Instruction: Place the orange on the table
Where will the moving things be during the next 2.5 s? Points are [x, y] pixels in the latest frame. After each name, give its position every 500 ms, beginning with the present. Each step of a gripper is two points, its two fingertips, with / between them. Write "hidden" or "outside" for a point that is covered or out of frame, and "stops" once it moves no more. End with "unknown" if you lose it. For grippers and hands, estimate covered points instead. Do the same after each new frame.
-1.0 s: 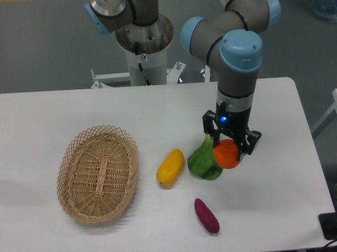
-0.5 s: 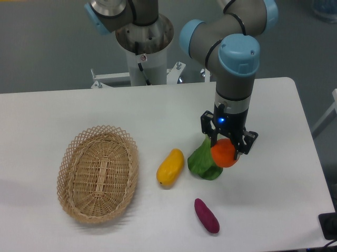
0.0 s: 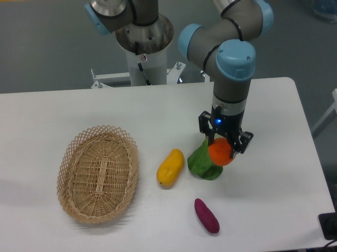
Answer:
orange fruit: [221, 151] [234, 149] [244, 160] [244, 167] [244, 170] [245, 171]
gripper: [228, 154]/[213, 146] [240, 152]/[226, 143] [255, 163]/[241, 156] [251, 169]/[235, 163] [258, 169]/[230, 159] [267, 169]/[238, 159]

